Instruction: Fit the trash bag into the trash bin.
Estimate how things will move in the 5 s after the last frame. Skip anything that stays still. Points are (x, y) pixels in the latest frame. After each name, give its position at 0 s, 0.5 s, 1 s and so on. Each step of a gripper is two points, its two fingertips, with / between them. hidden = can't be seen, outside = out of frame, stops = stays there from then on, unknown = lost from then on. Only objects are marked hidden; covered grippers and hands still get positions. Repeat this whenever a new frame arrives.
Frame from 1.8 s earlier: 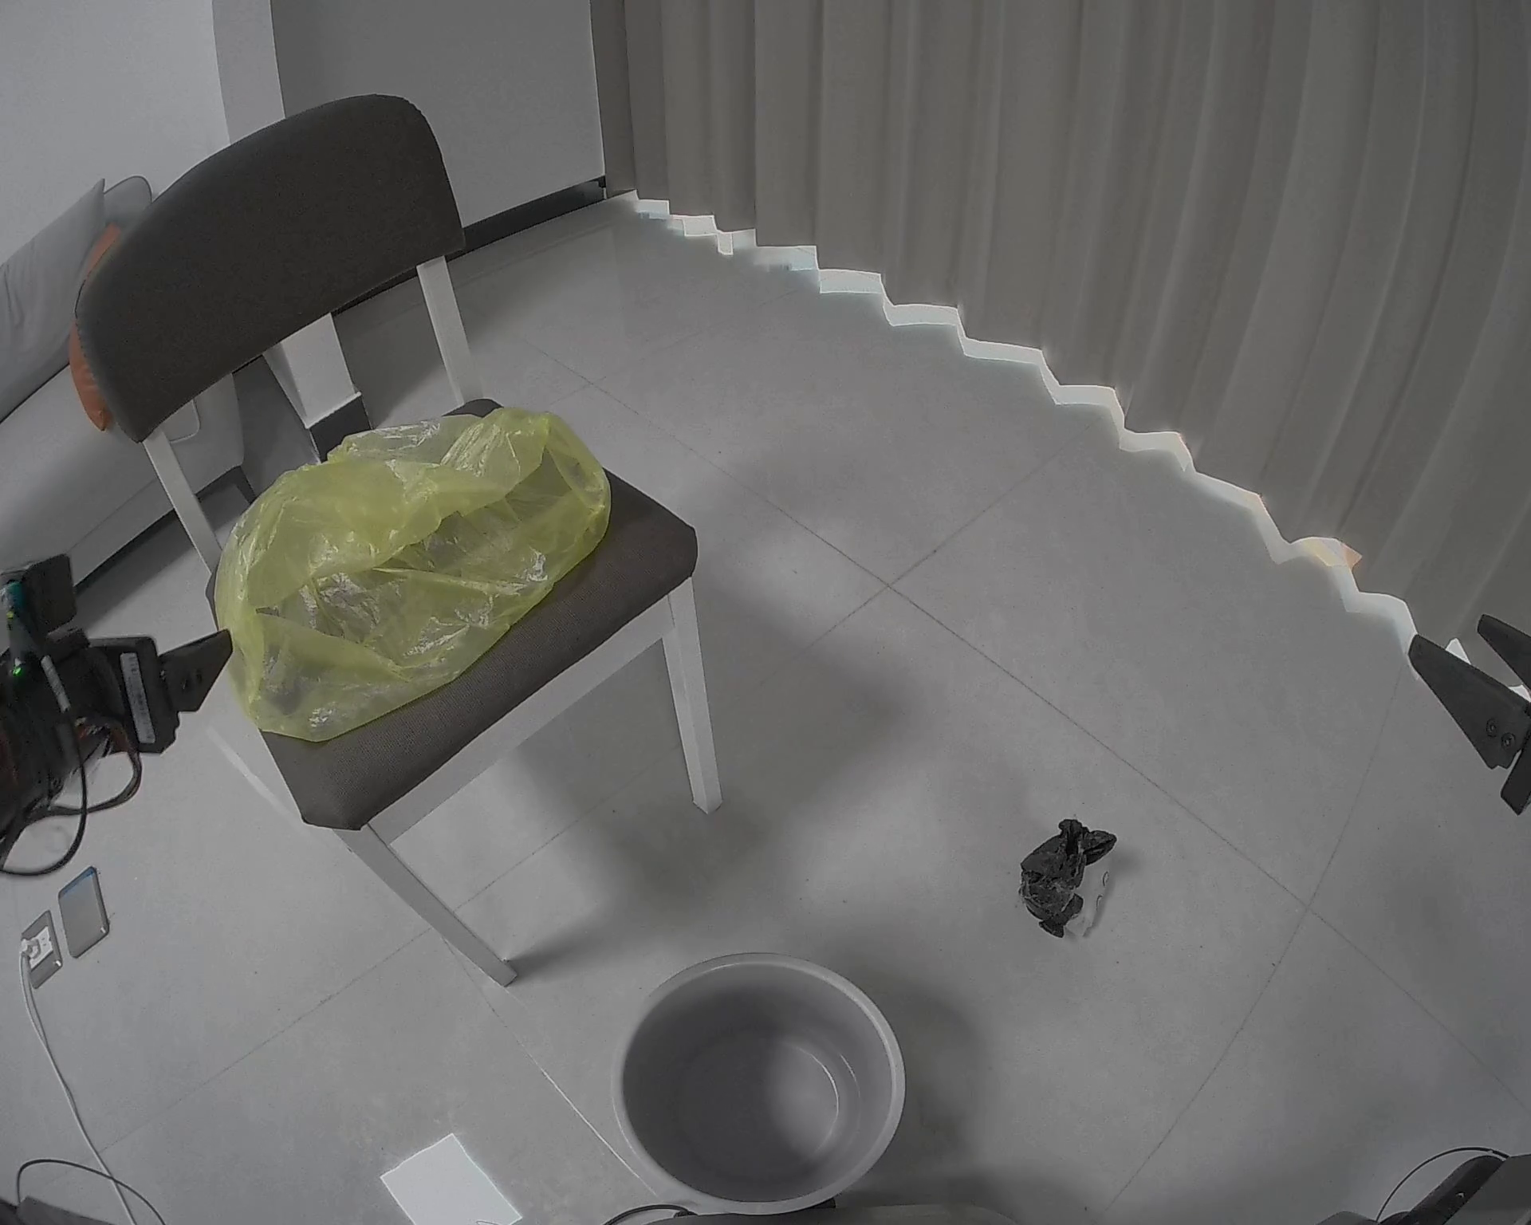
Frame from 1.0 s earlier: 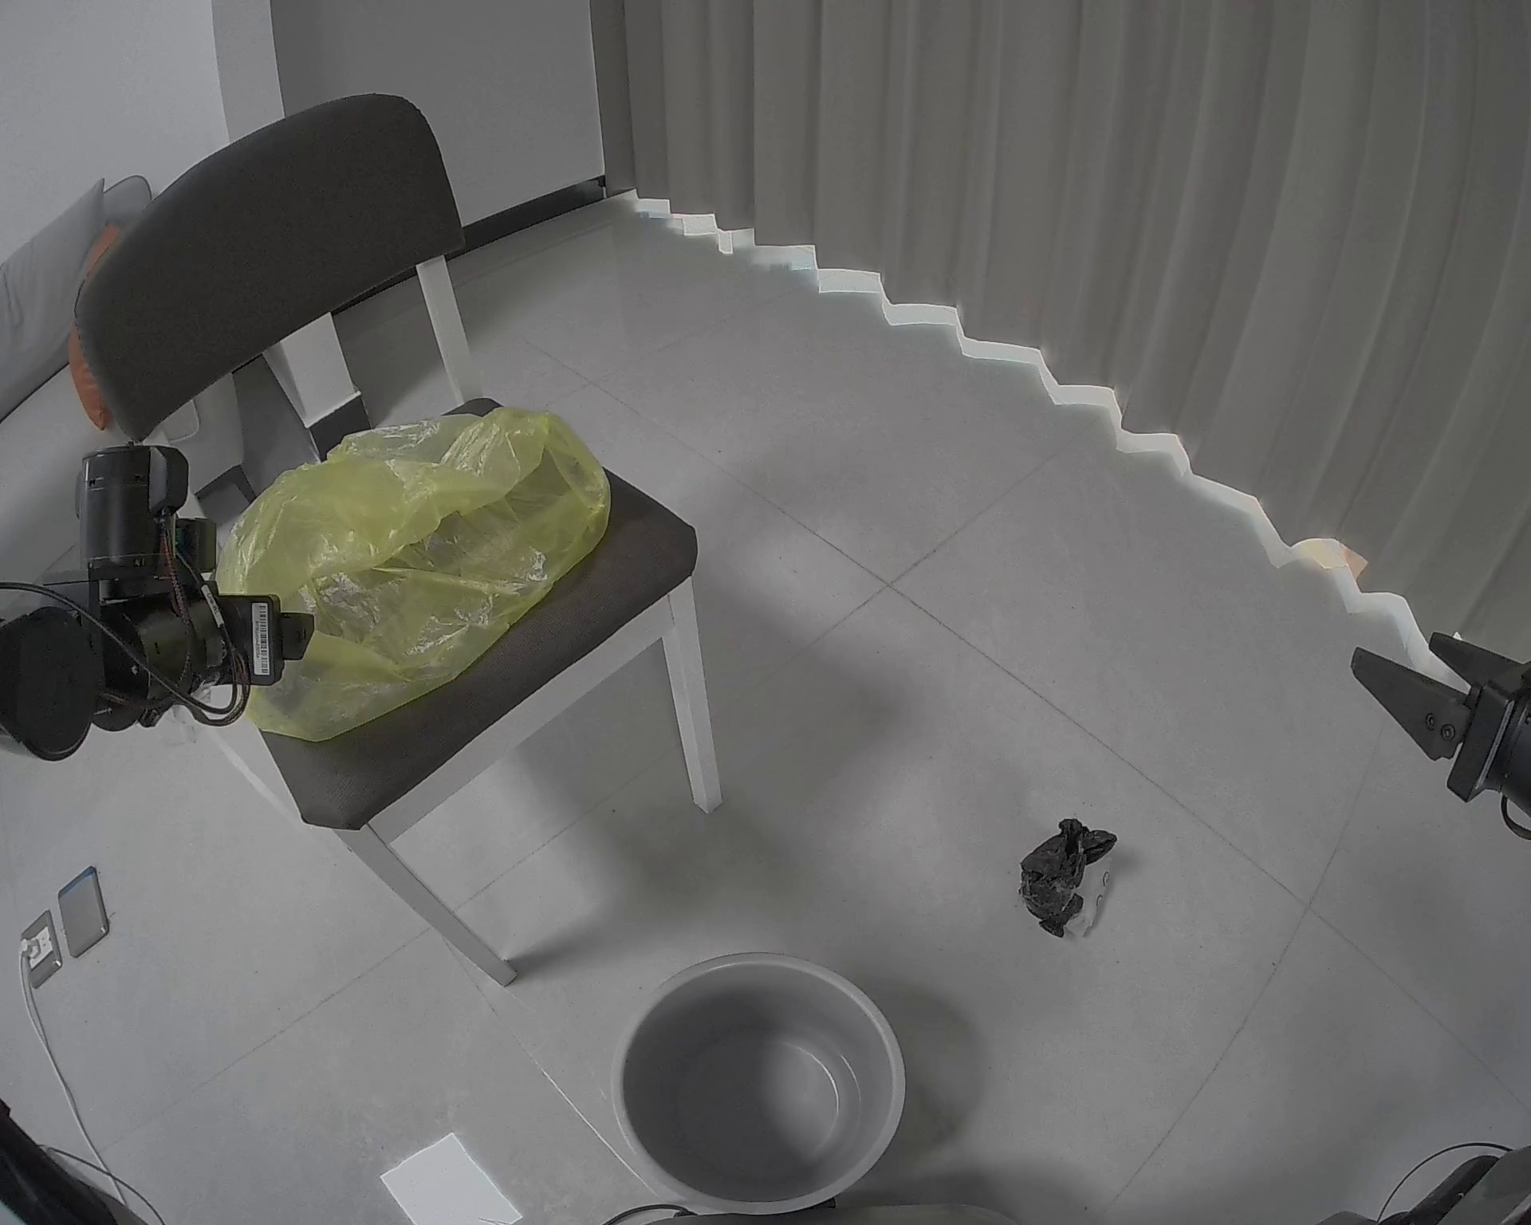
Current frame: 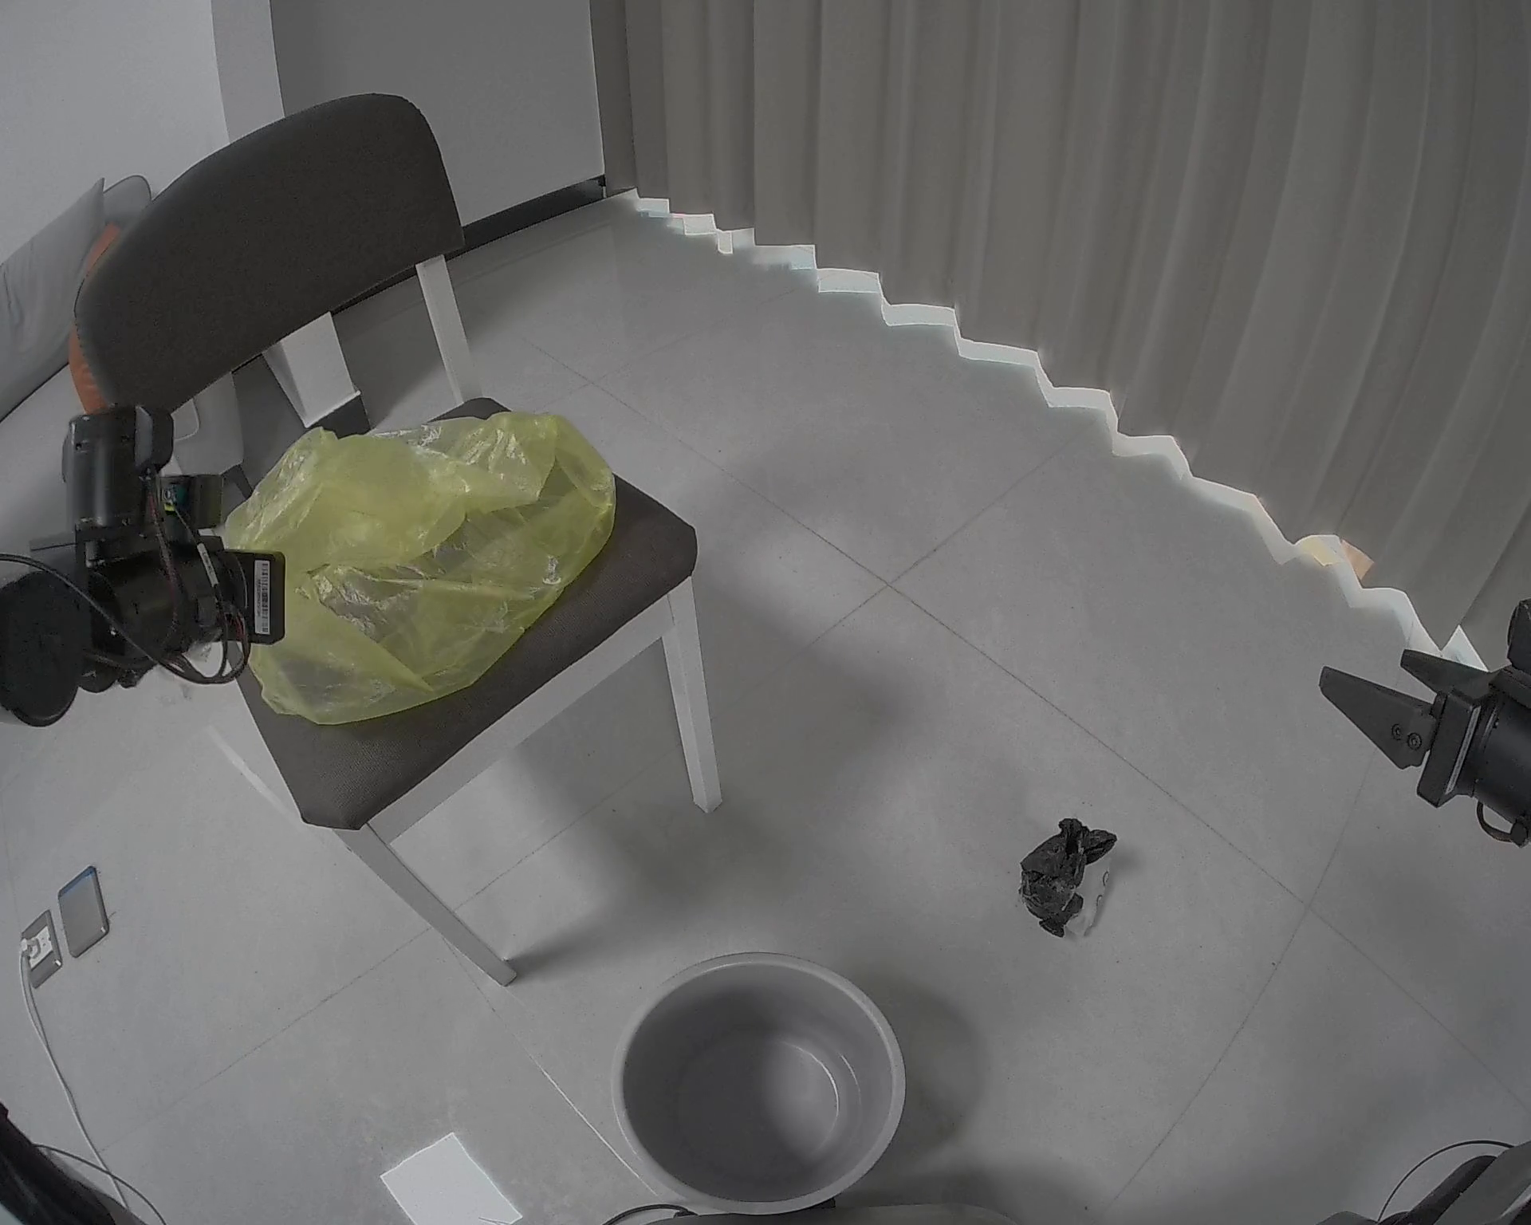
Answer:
yellow trash bag: (416, 560) (440, 471) (612, 524) (736, 502) (765, 524) (743, 545) (753, 593) (774, 650) (789, 789) (797, 888) (794, 911)
crumpled black and clear plastic trash: (1067, 878) (1067, 878) (1067, 878) (1067, 878) (1067, 878) (1067, 878) (1067, 878) (1067, 878) hidden (1019, 830) (1019, 830)
robot's left gripper: (265, 579)/(270, 580) (387, 384)/(392, 388) (466, 347)/(471, 354) (542, 367)/(548, 375) (583, 330)/(588, 338) (590, 306)/(595, 313) (591, 285)/(597, 293) (530, 385)/(538, 386) (572, 722)/(581, 722) (599, 811)/(607, 812) (538, 840)/(546, 840)
robot's right gripper: (1328, 675)/(1404, 661) (1292, 701)/(1367, 669) (1259, 598)/(1334, 569) (1177, 450)/(1265, 452) (1090, 511)/(1172, 516) (1011, 640)/(1093, 641) (1022, 683)/(1025, 683) (1042, 721)/(1046, 721) (1040, 830)/(1045, 829) (1019, 885)/(1024, 884) (987, 876)/(992, 874)

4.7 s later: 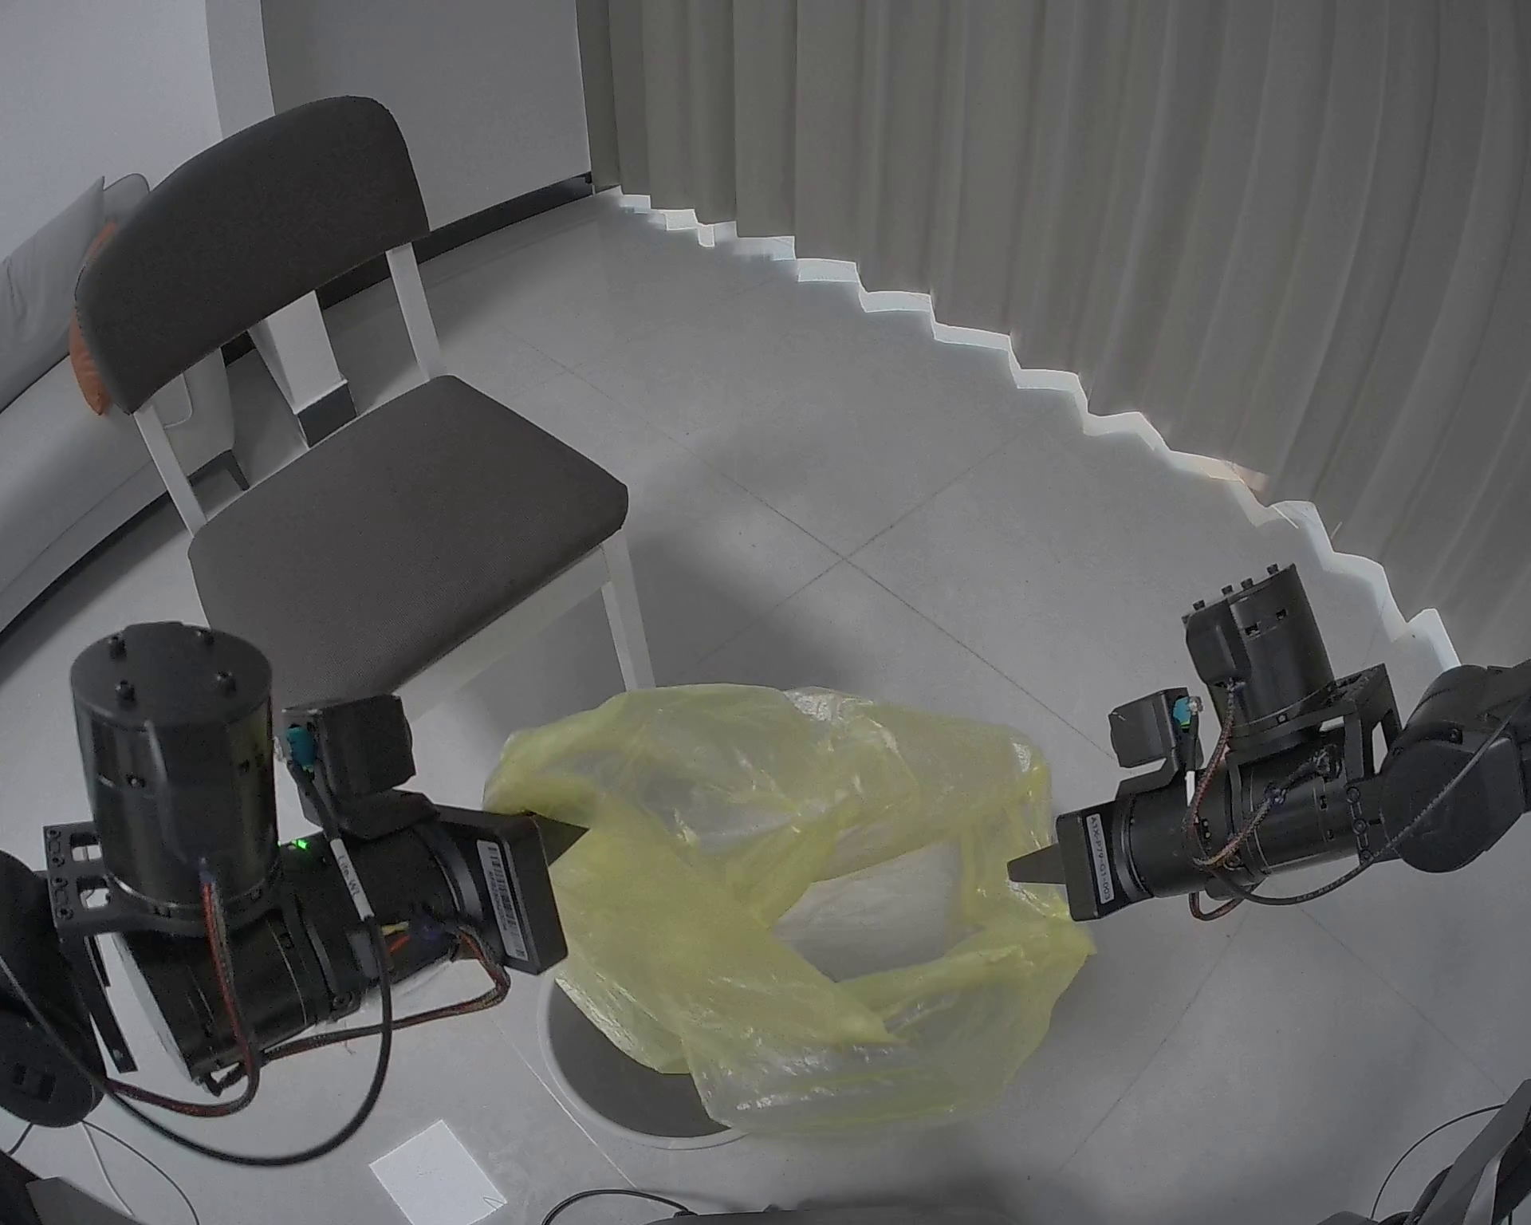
yellow trash bag: (799, 902) (790, 916) (781, 931) (773, 945) (740, 965) (708, 986) (690, 1001) (693, 1008) stops
robot's left gripper: (587, 818)/(596, 819) (535, 830)/(542, 831) (542, 844)/(549, 845) (578, 871)/(585, 872) (573, 980)/(579, 981) (530, 1006)/(535, 1007) (532, 985)/(537, 986) (532, 1028)/(537, 1029) (534, 1007)/(539, 1008) (501, 1004)/(578, 1017) (491, 953)/(583, 965)
robot's right gripper: (1014, 872)/(1019, 871) (976, 889)/(981, 887) (967, 908)/(972, 907) (958, 947)/(964, 946) (911, 982)/(916, 980) (855, 972)/(860, 970) (845, 942)/(849, 941) (868, 1001)/(873, 999) (858, 985)/(886, 975) (800, 926)/(899, 895) (769, 921)/(860, 888)

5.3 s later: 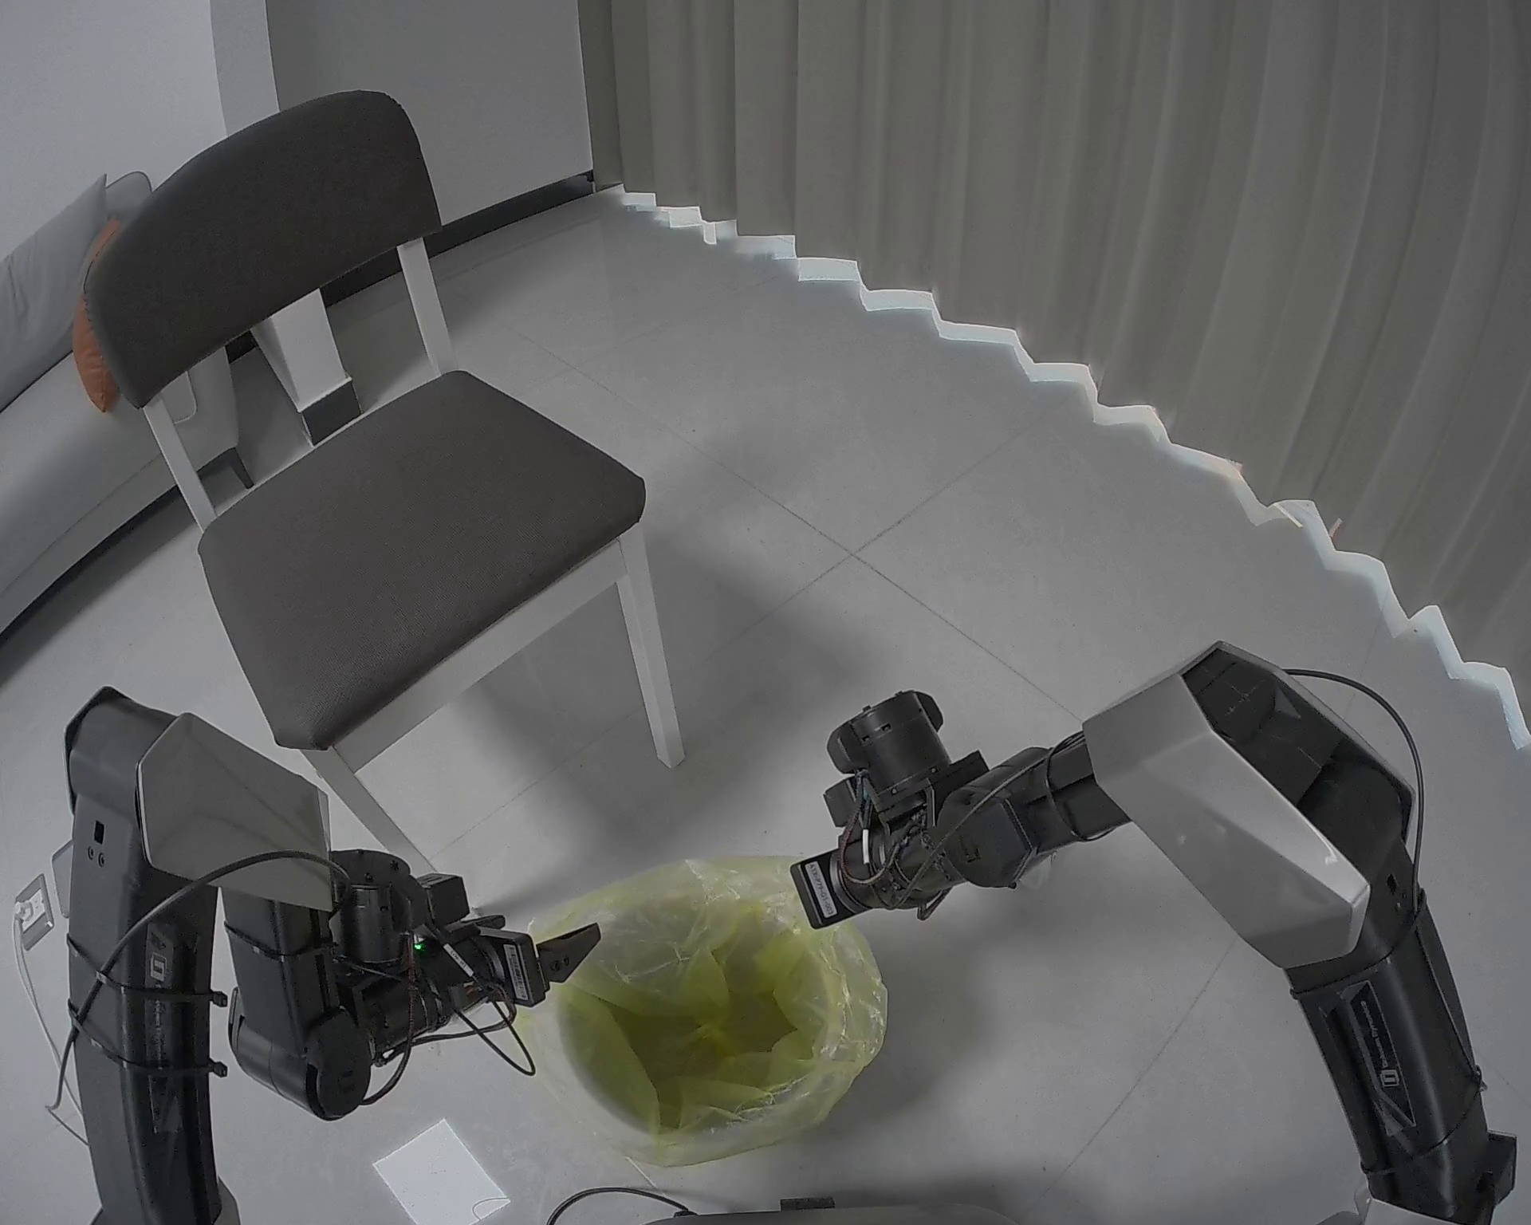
yellow trash bag: (696, 1007) (701, 988) (701, 995) (701, 1000) (701, 1000) (699, 980) stops
robot's left gripper: (507, 927)/(598, 940) (524, 917)/(614, 930) (520, 922)/(608, 933) (494, 928)/(581, 935) (473, 898)/(562, 903) (465, 898)/(557, 910) (475, 867)/(567, 867) (498, 875)/(589, 876) (504, 877)/(594, 879) (553, 893)/(558, 893) (562, 889)/(567, 889)
robot's right gripper: (810, 896)/(819, 893) (803, 859)/(807, 858) (806, 901)/(830, 894) (808, 892)/(906, 863) (950, 816)/(1040, 802) (964, 794)/(1055, 781) (899, 859)/(994, 832) (841, 950)/(935, 908) (844, 948)/(879, 931) (858, 941)/(862, 939) (872, 936)/(876, 935)

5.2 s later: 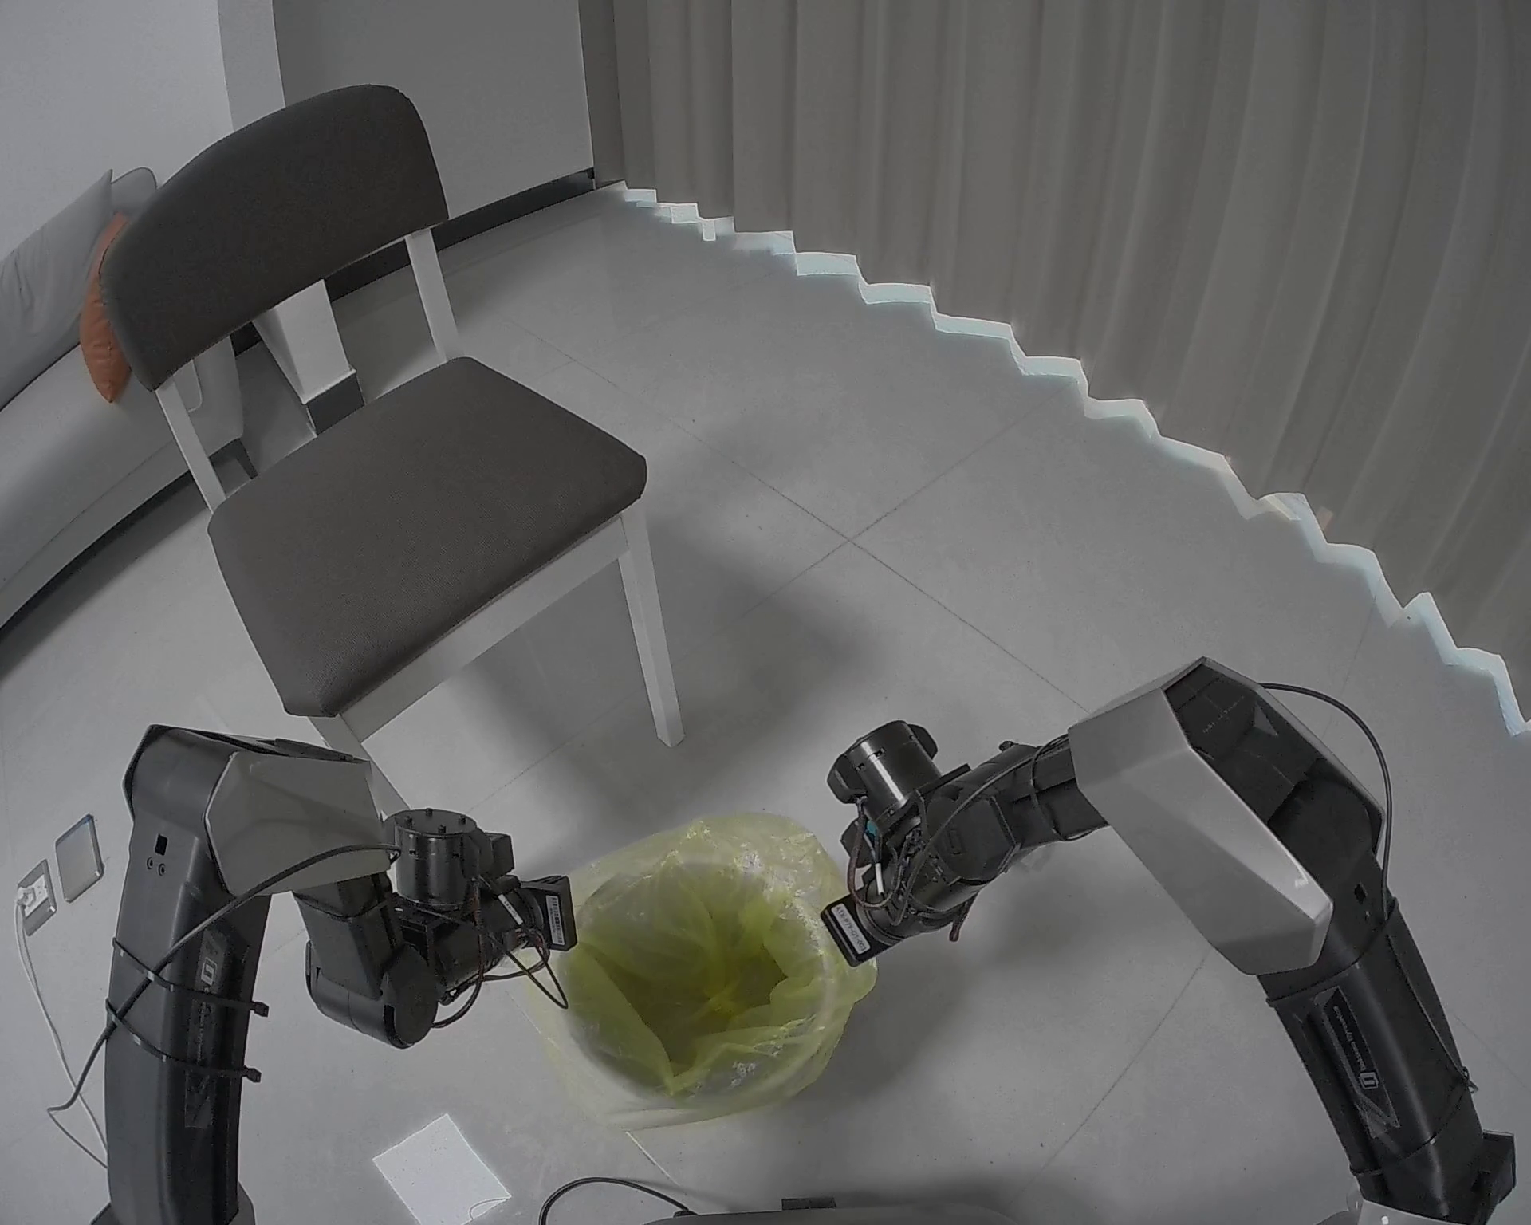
yellow trash bag: (698, 969) (687, 974) (687, 941) (676, 910) (677, 893) (685, 890) stops
crumpled black and clear plastic trash: (1014, 806) (1014, 806) hidden hidden hidden hidden hidden hidden hidden (1007, 744) (1007, 749)
robot's left gripper: (564, 886)/(569, 887) (558, 879)/(563, 880) (546, 878)/(551, 879) (509, 842)/(514, 842) (508, 842)/(513, 842) (543, 833)/(548, 833) (498, 814)/(584, 815) (461, 774)/(548, 769) (436, 754)/(535, 753) (436, 715)/(539, 724) (415, 646)/(511, 670)
robot's right gripper: (861, 936)/(866, 934) (820, 956)/(905, 911) (846, 914)/(943, 867) (814, 874)/(912, 830) (797, 886)/(893, 844) (828, 869)/(922, 832) (839, 863)/(934, 828) (864, 835)/(960, 803) (882, 812)/(982, 781) (901, 795)/(1009, 766) (933, 788)/(1042, 763)

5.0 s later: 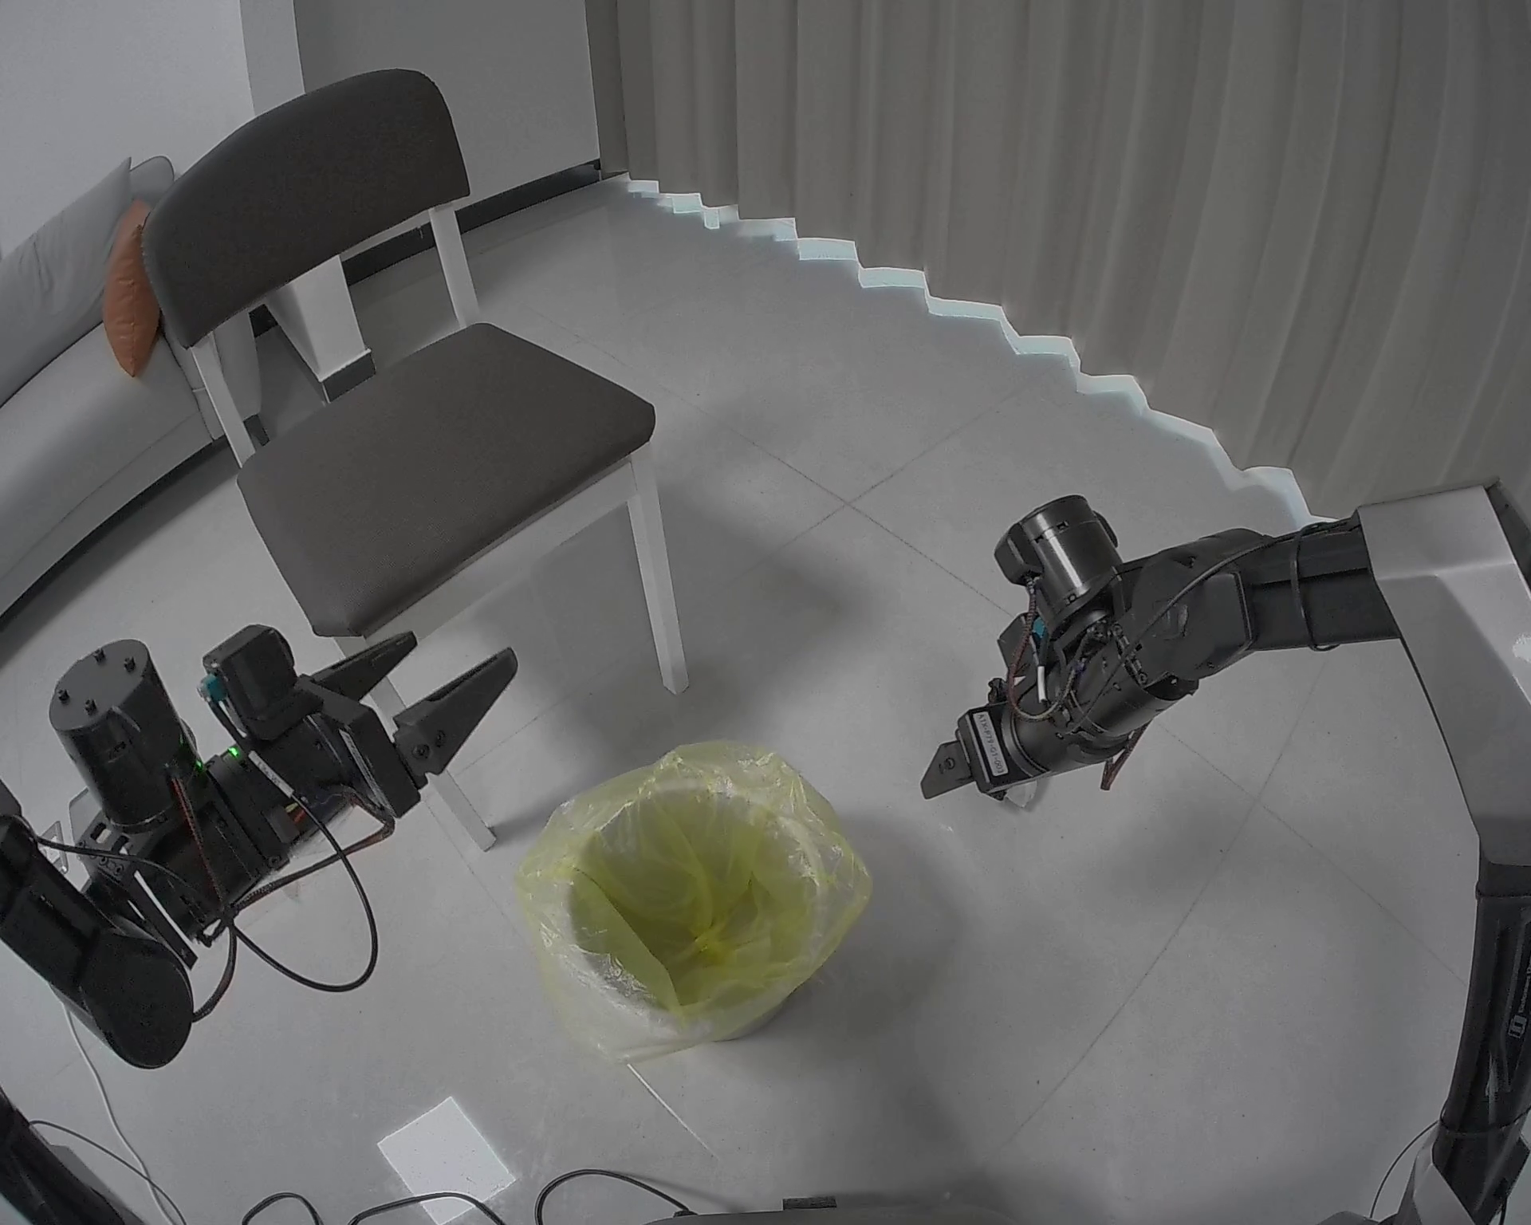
yellow trash bag: (691, 900) (689, 952) (689, 955) (689, 961) (689, 968) (690, 984) (694, 1014) stops
crumpled black and clear plastic trash: (1007, 749) (1014, 785) (1014, 787) (1015, 793) (1016, 798) (1017, 810) (1019, 830) (1019, 830) (1019, 830) (1018, 822) (1011, 782)
robot's left gripper: (415, 646)/(511, 670) (440, 678)/(530, 690) (424, 667)/(514, 674) (433, 684)/(522, 687) (437, 709)/(526, 715) (446, 691)/(535, 697) (442, 723)/(531, 732) (429, 734)/(518, 742) stops
robot's right gripper: (933, 788)/(1042, 763) (980, 732)/(1077, 714) (978, 736)/(1067, 720) (998, 739)/(1085, 725) (1002, 738)/(1091, 727) (1016, 739)/(1104, 728) (1005, 867)/(1087, 852) (979, 855)/(1059, 849) (965, 801)/(1044, 795) (971, 811)/(1047, 800) (1015, 810)/(1019, 809)

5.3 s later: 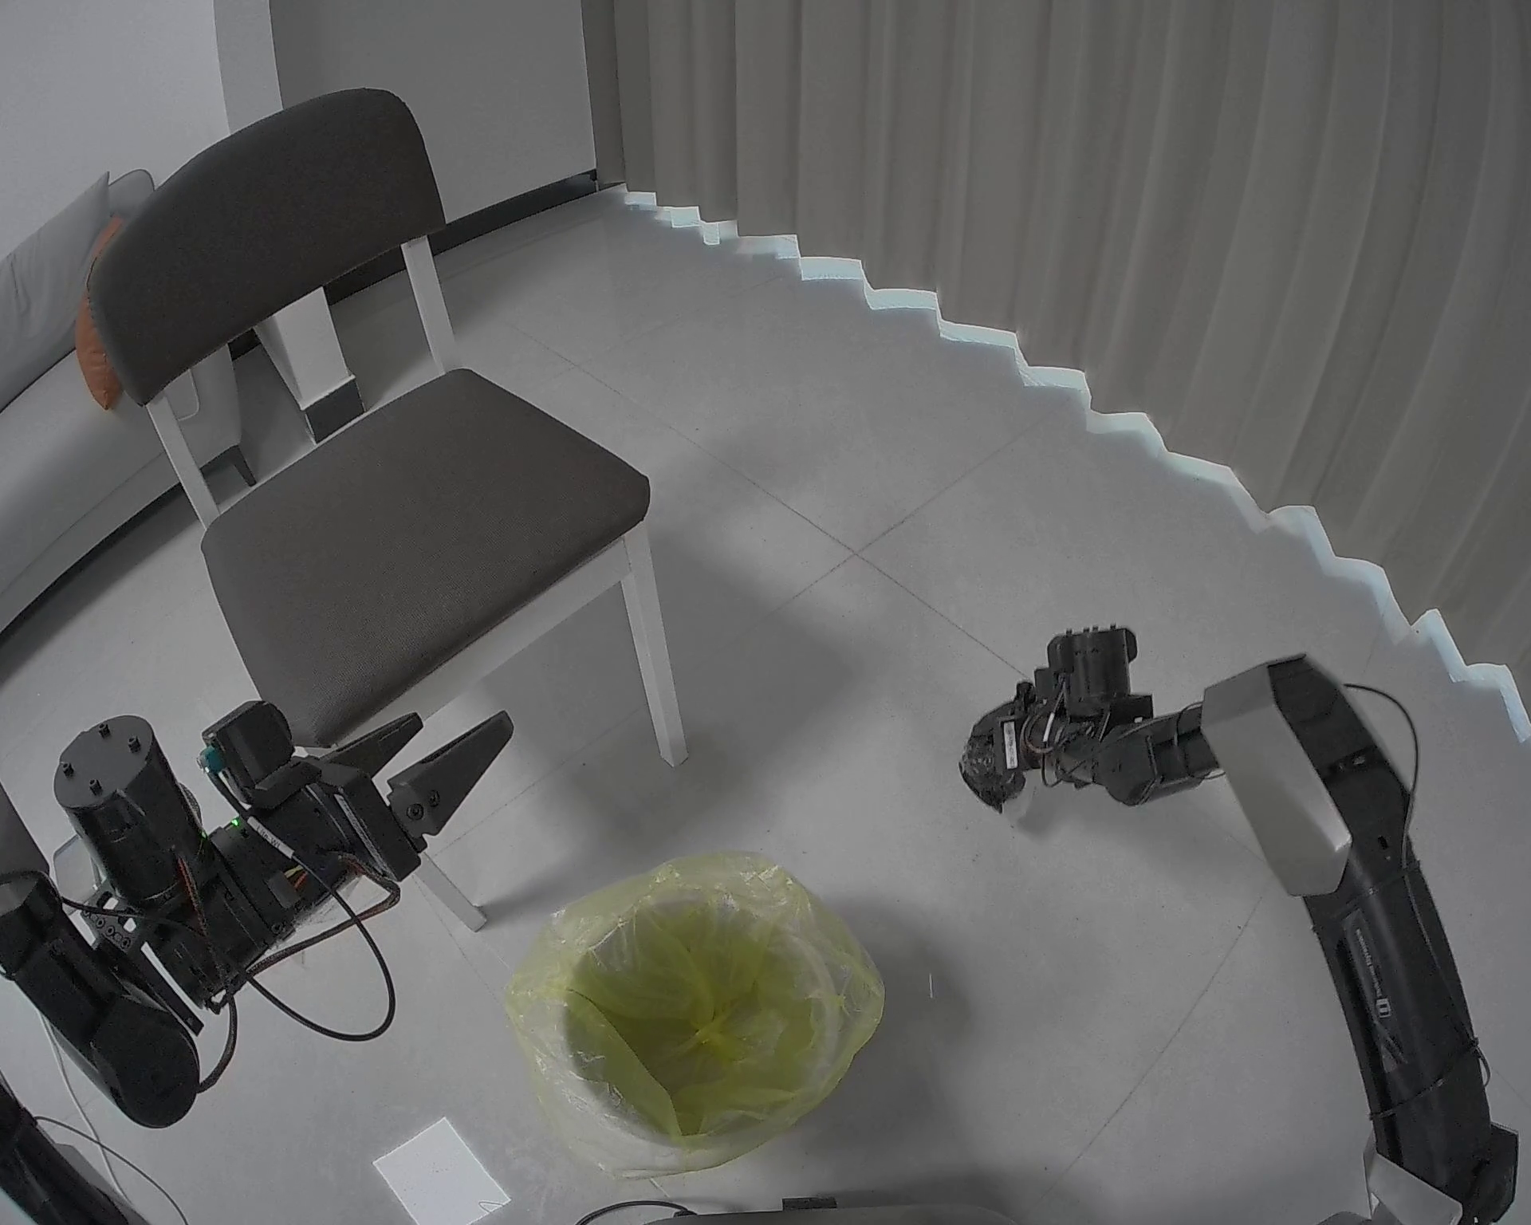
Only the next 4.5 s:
crumpled black and clear plastic trash: (1007, 758) (850, 827) (748, 947) (698, 1033) (682, 1050) stops
robot's left gripper: (421, 727)/(509, 735) (378, 727)/(473, 713) (351, 770)/(452, 743) (341, 778)/(441, 751) (338, 781)/(436, 753) (347, 800)/(445, 779) (352, 802)/(448, 785) (354, 824)/(450, 808) (359, 835)/(456, 819) (359, 839)/(456, 824)
robot's right gripper: (1011, 735)/(1015, 734) (902, 701)/(908, 699) (746, 965)/(752, 959) (678, 1027)/(683, 1022) (622, 1072)/(711, 988) (653, 1036)/(754, 951) (693, 914)/(793, 853) (726, 894)/(817, 844) (790, 859)/(794, 857) (799, 849)/(805, 846)

